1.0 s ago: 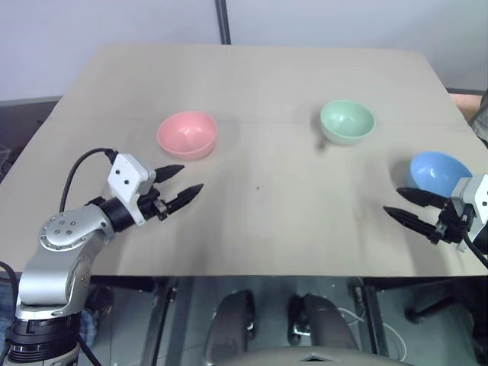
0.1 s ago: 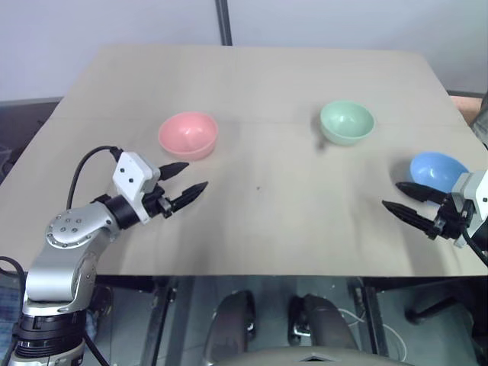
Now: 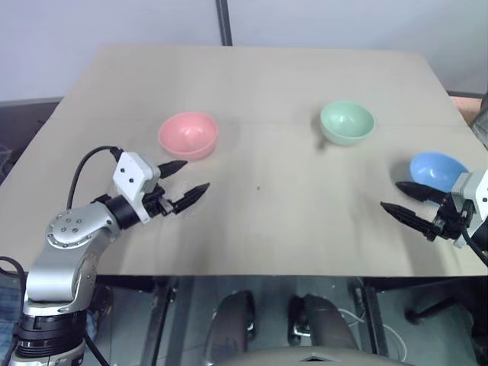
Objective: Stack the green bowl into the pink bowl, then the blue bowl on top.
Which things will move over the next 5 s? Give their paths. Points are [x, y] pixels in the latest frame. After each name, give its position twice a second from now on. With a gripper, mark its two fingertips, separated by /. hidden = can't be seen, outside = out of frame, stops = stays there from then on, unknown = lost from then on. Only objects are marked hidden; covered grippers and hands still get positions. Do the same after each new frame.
pink bowl: [188, 136] [188, 136] [188, 136] [188, 136] [203, 139] [270, 167] [270, 178] [263, 179] stops
left gripper: [188, 162]/[210, 183] [183, 147]/[208, 174] [186, 141]/[205, 169] [206, 146]/[217, 176] [213, 153]/[219, 161] [262, 191]/[265, 201] [269, 191]/[260, 210] [263, 164]/[257, 194] [212, 150]/[219, 177] [189, 153]/[202, 180] [195, 154]/[208, 181]
right gripper: [395, 184]/[380, 203] [394, 179]/[373, 208] [380, 172]/[359, 205] [374, 165]/[352, 201] [375, 165]/[352, 201] [377, 165]/[354, 199] [379, 165]/[354, 199] [378, 165]/[355, 199] [376, 163]/[353, 195] [372, 146]/[349, 174] [350, 127]/[332, 150]

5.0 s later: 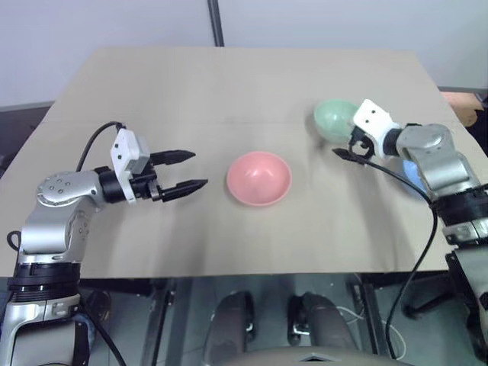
green bowl: [340, 120] [340, 120] [329, 105] [291, 127] [261, 172] stops
blue bowl: [438, 176] [438, 176] [438, 176] [438, 176] [438, 176] [436, 175] [432, 172] [428, 168] [411, 147] [306, 140] [265, 143]
left gripper: [195, 154]/[208, 181] [199, 159]/[211, 185] [198, 161]/[211, 187] [200, 160]/[211, 186] [200, 157]/[211, 185] [203, 153]/[212, 181] [207, 143]/[213, 175] [212, 142]/[217, 173] [211, 144]/[216, 175] [210, 139]/[215, 169] [211, 138]/[217, 168]
right gripper: [350, 127]/[332, 150] [328, 128]/[321, 143] [318, 124]/[312, 132] [283, 138]/[282, 152] [256, 161]/[261, 187] [335, 148]/[328, 172] [420, 162]/[404, 181] [416, 182]/[409, 193] [394, 167]/[387, 174] [304, 169]/[299, 177] [268, 169]/[268, 179]

